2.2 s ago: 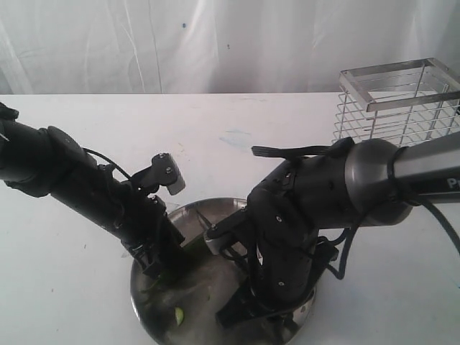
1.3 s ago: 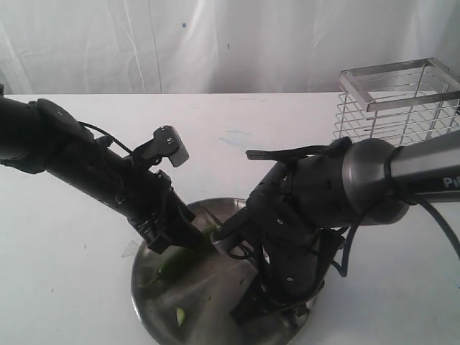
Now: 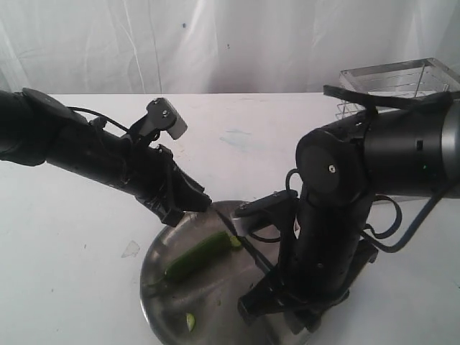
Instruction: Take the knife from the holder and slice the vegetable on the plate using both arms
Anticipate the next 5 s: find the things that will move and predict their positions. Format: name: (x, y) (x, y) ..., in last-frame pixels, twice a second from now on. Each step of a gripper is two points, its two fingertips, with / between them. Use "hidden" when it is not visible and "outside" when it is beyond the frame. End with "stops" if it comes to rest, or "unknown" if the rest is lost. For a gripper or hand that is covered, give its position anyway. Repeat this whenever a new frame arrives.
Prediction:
black knife: (252, 254) (251, 272) (247, 278) (247, 278) (247, 278) (247, 277) (248, 276) (249, 270) (258, 251) (273, 237) (273, 231)
green cucumber: (197, 257) (195, 258) (190, 261) (190, 261) (190, 261) (188, 263) (185, 267) stops
left gripper: (202, 211)/(211, 201) (207, 208)/(215, 198) (230, 204)/(237, 193) (220, 235)/(231, 222) (215, 266)/(226, 248) (211, 282)/(229, 267) (189, 270)/(222, 244) (165, 252)/(196, 221) (151, 263)/(176, 240) (141, 291)/(162, 267) (140, 292)/(162, 261)
right gripper: (282, 303)/(293, 299) (271, 317)/(282, 313) (267, 321)/(278, 317) (267, 321)/(278, 317) (267, 321)/(278, 317) (267, 320)/(278, 316) (270, 320)/(281, 316) (273, 313)/(284, 309) (285, 291)/(295, 286) (309, 276)/(318, 270) (310, 270)/(319, 264)

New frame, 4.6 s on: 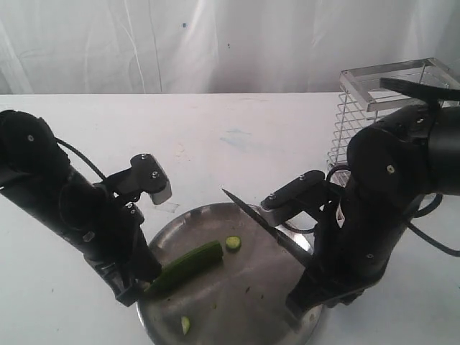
round steel plate: (230, 281) (230, 281) (230, 281) (229, 281) (200, 275) (180, 271) stops
black knife: (277, 234) (272, 230) (268, 225) (268, 226) (269, 227) stops
green cucumber: (185, 267) (185, 267) (185, 267) (183, 267) (161, 254) (144, 239) (142, 231) (142, 231) (142, 230) (142, 230) (141, 224)
round cucumber slice: (233, 244) (233, 244) (233, 244) (232, 243) (214, 239) (201, 235) (200, 235) hidden (200, 235) stops
small cucumber end piece: (185, 325) (185, 325) (185, 325) (184, 324) (150, 307) (126, 295) (124, 295) (124, 295) (124, 295) (124, 295) (121, 293)
left gripper: (139, 297)/(160, 272) (140, 290)/(163, 258) (140, 284)/(167, 243) (158, 262)/(169, 229) (156, 249)/(162, 232) (150, 220)/(156, 211) (152, 237)/(177, 209) (135, 272)/(171, 237) (112, 253)/(138, 231) (118, 260)/(144, 228) (129, 259)/(148, 229)
right gripper: (314, 273)/(323, 267) (309, 269)/(318, 263) (303, 265)/(312, 259) (302, 266)/(312, 259) (302, 268)/(312, 261) stops

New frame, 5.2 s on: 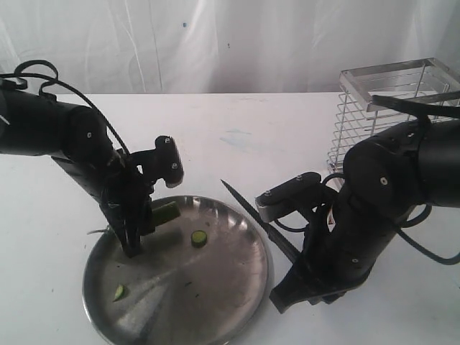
black knife: (268, 229) (268, 229) (255, 234) (195, 262) (190, 272) (189, 271) (188, 266) (183, 251) (183, 250) (185, 246) (185, 246)
green cucumber: (141, 220) (137, 251) (142, 263) (141, 261) (141, 261) (140, 257) (143, 253) stops
small cucumber end piece: (119, 293) (119, 293) (119, 293) (119, 293) (119, 292) (118, 287) (120, 282) stops
left gripper: (133, 255)/(149, 229) (134, 277)/(147, 248) (142, 255)/(158, 243) (144, 201)/(155, 190) (153, 216)/(164, 206) (171, 216)/(181, 206) (172, 216)/(182, 206) (172, 216)/(182, 206) (172, 216)/(182, 206) (172, 220)/(183, 210) (175, 210)/(184, 201)
right gripper: (300, 270)/(310, 263) (300, 270)/(310, 263) (282, 275)/(293, 269) (207, 306)/(218, 303) (203, 317)/(215, 313) (203, 316)/(214, 312) (199, 311)/(210, 308) (188, 298)/(199, 295) (188, 297)/(199, 294) (192, 291)/(203, 288) (193, 292)/(204, 289)

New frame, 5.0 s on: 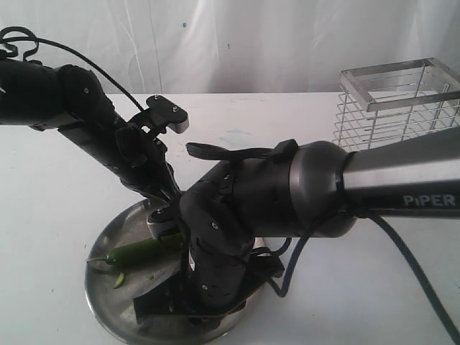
black knife: (185, 246) (183, 247) (187, 240) (181, 241) (175, 246) (172, 250) (171, 252) (171, 252) (171, 255) (172, 262) (174, 263)
green cucumber: (143, 250) (139, 247) (137, 248) (136, 249) (136, 249) (136, 249) (136, 248) (135, 248) (136, 248) (135, 248) (132, 252)
left gripper: (175, 210)/(184, 201) (175, 210)/(184, 201) (178, 193)/(187, 183) (159, 186)/(167, 177) (148, 190)/(155, 180) (152, 195)/(159, 187) (159, 201)/(166, 192) (168, 207)/(175, 197) (167, 213)/(175, 203) (164, 219)/(173, 209) (170, 213)/(177, 203)
right gripper: (193, 292)/(204, 289) (190, 293)/(201, 290) (195, 284)/(206, 281) (188, 286)/(200, 283) (181, 292)/(192, 289) (177, 296)/(189, 293) (176, 298)/(188, 295) (176, 298)/(188, 295) (178, 301)/(189, 298) (182, 308)/(194, 304) (188, 308)/(199, 304)

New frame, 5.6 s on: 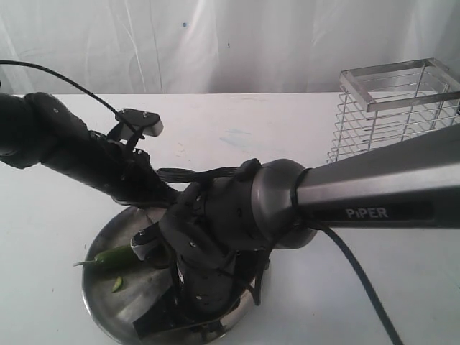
round steel plate: (175, 269) (175, 269) (175, 269) (175, 269) (175, 269) (178, 270) (181, 271) stops
black knife: (177, 265) (177, 265) (177, 265) (190, 257) (191, 258) (196, 258) (200, 259) (204, 256) (208, 240) (213, 228) (214, 229)
green cucumber: (127, 256) (127, 256) (128, 254) (137, 251) (138, 250) (141, 252) (144, 254) (147, 256) stops
small cucumber end piece: (117, 284) (117, 284) (117, 284) (117, 284) (117, 284) (121, 286) (124, 288) stops
left gripper: (176, 206)/(183, 196) (171, 218)/(178, 208) (162, 230)/(170, 220) (167, 221)/(173, 211) (165, 208)/(172, 198) (168, 205)/(175, 193) (171, 201)/(178, 188) (168, 196)/(173, 181) (136, 201)/(138, 176) (115, 213)/(114, 177) (115, 206)/(111, 170)
right gripper: (195, 308)/(206, 303) (195, 308)/(206, 303) (195, 308)/(206, 303) (218, 295)/(227, 289) (221, 295)/(231, 289) (227, 295)/(236, 288) (233, 295)/(242, 288) (237, 292)/(246, 285) (239, 275)/(248, 269) (243, 267)/(253, 260) (281, 227)/(288, 216)

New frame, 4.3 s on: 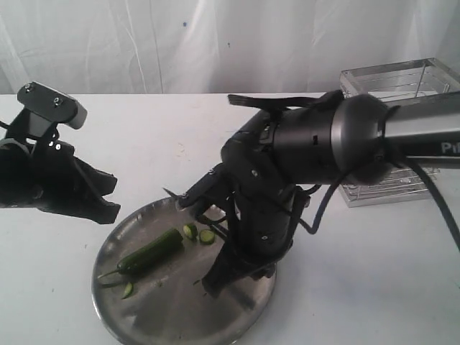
left gripper: (116, 217)/(116, 181) (115, 206)/(111, 170) outside outside outside outside outside outside outside outside outside
right gripper: (244, 264)/(254, 257) (241, 272)/(252, 265) (342, 159)/(343, 143) outside outside outside outside outside outside outside outside

